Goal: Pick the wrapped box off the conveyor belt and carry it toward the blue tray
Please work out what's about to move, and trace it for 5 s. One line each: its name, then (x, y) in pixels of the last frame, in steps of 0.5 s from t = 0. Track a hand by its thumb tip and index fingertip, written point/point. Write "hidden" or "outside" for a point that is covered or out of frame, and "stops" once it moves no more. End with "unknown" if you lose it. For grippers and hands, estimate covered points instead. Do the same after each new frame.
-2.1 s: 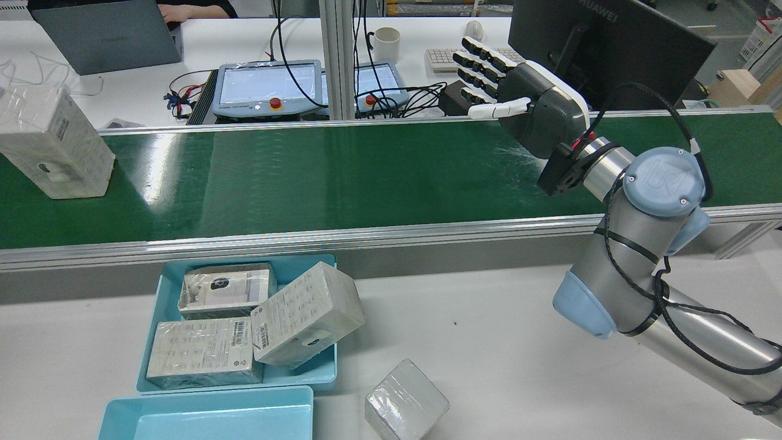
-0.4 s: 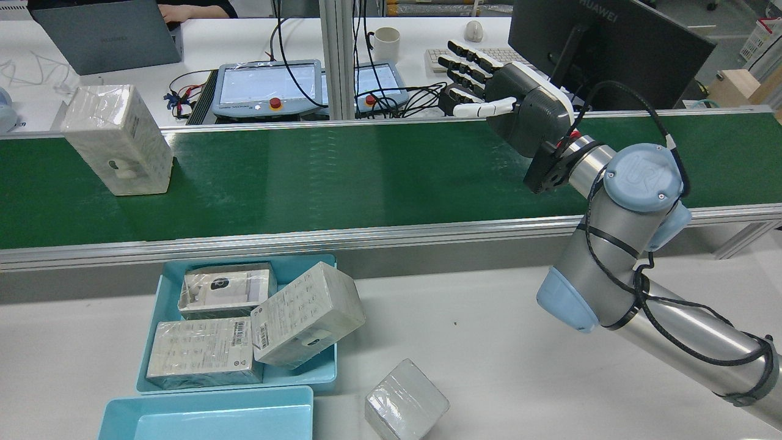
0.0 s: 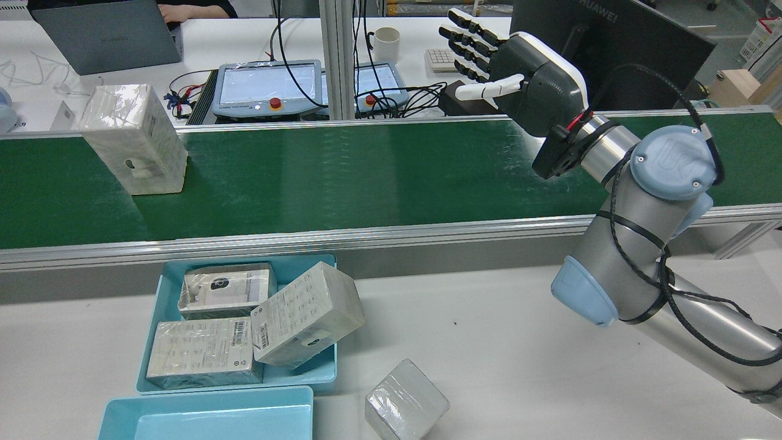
plastic-wrapped white box: (133, 139) (152, 138) (172, 138) (192, 137) (212, 135) (232, 135) (253, 134) (273, 133) (291, 133) (310, 132) (329, 131)
five-fingered robot hand: (458, 93)/(451, 12) (482, 107)/(474, 6) (496, 108)/(486, 18) (476, 113)/(468, 26) (460, 117)/(453, 33) (451, 118)/(443, 40) (443, 120)/(435, 47) (438, 123)/(432, 51) (433, 127)/(425, 56) (428, 133)/(420, 66) (427, 135)/(418, 68)

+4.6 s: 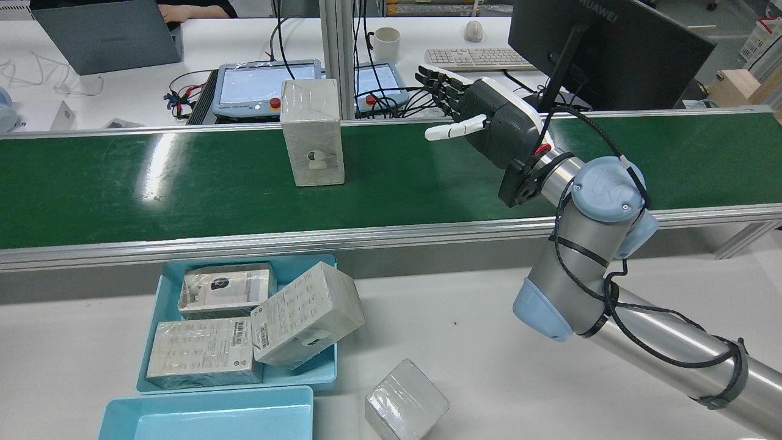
plastic-wrapped white box: (313, 132) (332, 131) (352, 131) (372, 130) (390, 130) (407, 129) (422, 131) (426, 141) (400, 166) (341, 231) (296, 280)
five-fingered robot hand: (428, 134)/(419, 67) (427, 135)/(418, 68) (426, 136)/(418, 68) (425, 139)/(417, 73) (423, 141)/(415, 76) (422, 142)/(415, 78) (426, 141)/(419, 82) (429, 135)/(421, 84) (403, 149)/(391, 92) (346, 226)/(332, 146) (302, 285)/(282, 182)

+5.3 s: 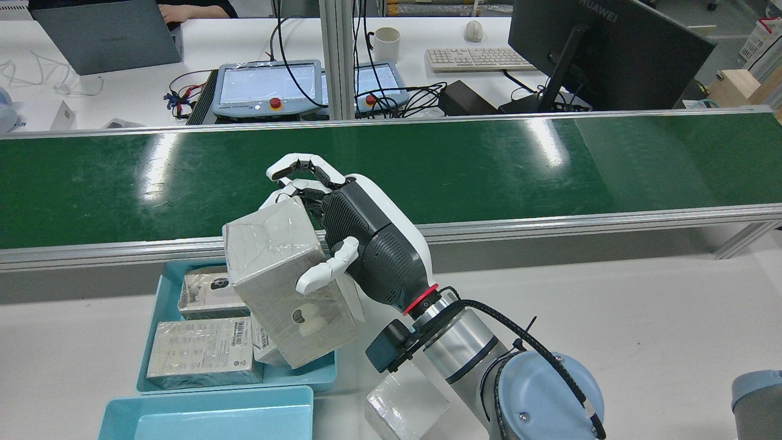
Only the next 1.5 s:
plastic-wrapped white box: (293, 281) (243, 285) (169, 321) (70, 329)
five-fingered robot hand: (299, 287)/(270, 172) (276, 269)/(273, 139) (295, 246)/(290, 128) (378, 174)/(370, 85)

